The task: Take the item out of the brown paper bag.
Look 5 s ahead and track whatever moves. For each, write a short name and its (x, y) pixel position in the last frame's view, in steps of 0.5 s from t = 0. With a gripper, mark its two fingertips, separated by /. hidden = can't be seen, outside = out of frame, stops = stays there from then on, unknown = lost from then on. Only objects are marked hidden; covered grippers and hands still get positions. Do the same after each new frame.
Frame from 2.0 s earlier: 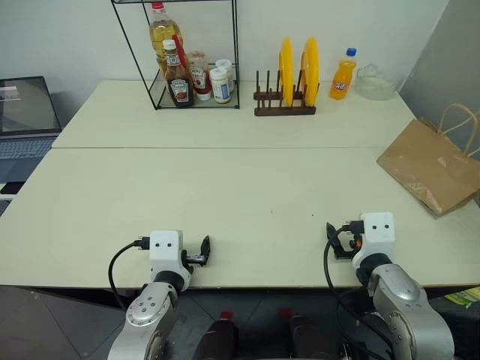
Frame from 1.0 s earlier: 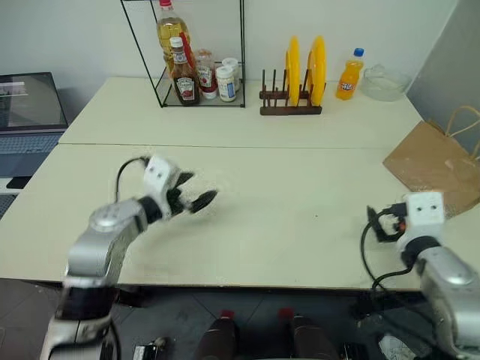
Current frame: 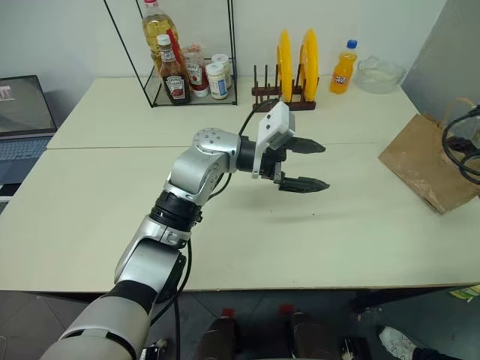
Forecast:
brown paper bag: (434, 162) (438, 162) (435, 161) (434, 161) (433, 161) (416, 148) (387, 127) (293, 129) (244, 147) (249, 151) (251, 151)
left gripper: (326, 149)/(330, 186) (327, 155)/(331, 194) (324, 156)/(329, 195) (324, 157)/(329, 196) (325, 158)/(329, 197) (311, 154)/(316, 191) (287, 146)/(295, 179) (207, 152)/(228, 172) (160, 182)/(192, 196) (155, 165)/(188, 180) (145, 107)/(174, 122)
right gripper: (449, 141)/(474, 130) (450, 146)/(473, 135) (458, 148)/(473, 140) (448, 152)/(459, 145) (438, 155)/(445, 150) (423, 145)/(428, 142) (401, 128)/(404, 125) (306, 126)/(309, 123) (252, 137)/(255, 134) (257, 147)/(264, 137) (288, 160)/(304, 134)

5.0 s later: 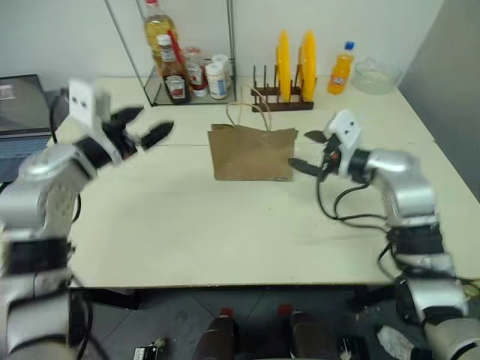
brown paper bag: (251, 151) (248, 151) (247, 169) (243, 202) (246, 202) (246, 202) (246, 201) (247, 197) (249, 192) (251, 187) (251, 186)
left gripper: (145, 107)/(174, 122) (189, 114)/(218, 119) (213, 148)/(216, 175) (215, 178)/(199, 211) (248, 215)/(229, 247) (265, 232)/(261, 242) (269, 231)/(263, 249) (270, 216)/(264, 233) (270, 191)/(266, 202) (269, 166)/(267, 171) (270, 165)/(268, 169)
right gripper: (288, 160)/(304, 134) (283, 171)/(313, 153) (302, 166)/(335, 149) (306, 175)/(335, 155) (299, 206)/(318, 179) (302, 227)/(317, 197) (299, 233)/(312, 203) (286, 233)/(297, 217) (265, 231)/(276, 239) (245, 228)/(254, 260) (240, 243)/(246, 264)

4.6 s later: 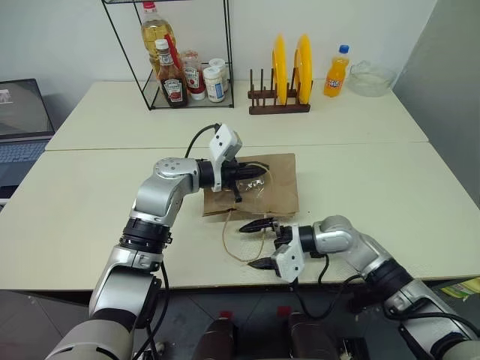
brown paper bag: (251, 187) (251, 186) (251, 185) (252, 185) (251, 179) (249, 171) (251, 170) (251, 166) (251, 168) (250, 168) (250, 173)
left gripper: (269, 166)/(267, 171) (271, 164)/(268, 169) (272, 162)/(269, 166) (272, 138)/(271, 142) (271, 100)/(270, 103) (268, 70)/(267, 74) (267, 68)/(267, 72) (275, 70)/(275, 74) (277, 72)/(276, 76) (277, 73)/(276, 76) (281, 75)/(281, 79)
right gripper: (239, 230)/(247, 264) (241, 246)/(246, 264) (243, 262)/(245, 265) (249, 256)/(250, 259) (250, 253)/(251, 256) (249, 253)/(251, 256) (255, 253)/(258, 265) (268, 215)/(270, 253) (237, 148)/(228, 165) (207, 151)/(206, 158) (236, 175)/(234, 191)

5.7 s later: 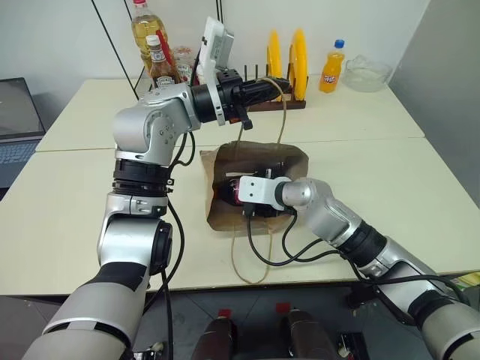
brown paper bag: (255, 187) (248, 172) (236, 169) (234, 170) (231, 170) (212, 177) (201, 182) (191, 193) (187, 192) stops
cola bottle: (253, 193) (258, 175) (298, 157) (335, 168) (354, 180) (351, 182) (344, 187) stops
left gripper: (289, 82)/(289, 85) (276, 82)/(275, 86) (267, 84)/(265, 88) (266, 84)/(264, 88) (257, 84)/(256, 88) (213, 109)/(212, 112) (196, 146)/(198, 148) (157, 151)/(181, 155) (155, 142)/(169, 145) (153, 133)/(157, 136) (151, 137)/(152, 140)
right gripper: (241, 181)/(239, 205) (258, 166)/(250, 192) (304, 148)/(290, 178) (343, 161)/(328, 185) (351, 159)/(331, 179) (325, 134)/(297, 152) (324, 137)/(295, 153) (316, 139)/(288, 155) (310, 137)/(283, 154) (305, 136)/(277, 153) (301, 136)/(274, 153)

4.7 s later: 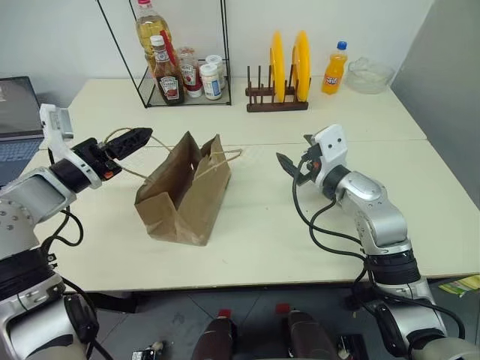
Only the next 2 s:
left gripper: (151, 129)/(152, 132) (151, 143)/(153, 146) (151, 157)/(153, 160) (139, 178)/(143, 181) (93, 203)/(121, 209)
right gripper: (304, 136)/(276, 152) (300, 136)/(273, 154) (295, 137)/(270, 156) (296, 148)/(271, 167) (307, 177)/(281, 196)

